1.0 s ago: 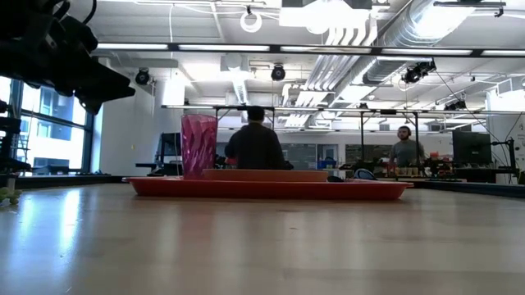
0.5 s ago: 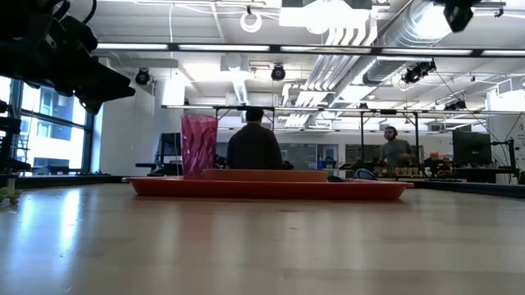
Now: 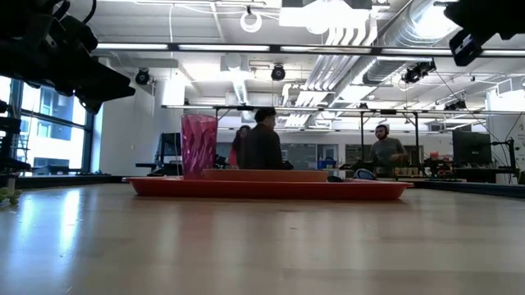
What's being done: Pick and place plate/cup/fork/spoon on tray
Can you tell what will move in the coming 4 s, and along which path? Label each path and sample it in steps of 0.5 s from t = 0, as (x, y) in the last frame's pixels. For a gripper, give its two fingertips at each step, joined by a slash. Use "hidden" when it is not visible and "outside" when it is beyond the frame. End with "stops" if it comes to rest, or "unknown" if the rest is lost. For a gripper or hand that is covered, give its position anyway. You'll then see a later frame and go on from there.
robot's right gripper: (446, 7)/(445, 8) (436, 41)/(435, 42) (424, 62)/(423, 63) (421, 64)/(420, 65) stops

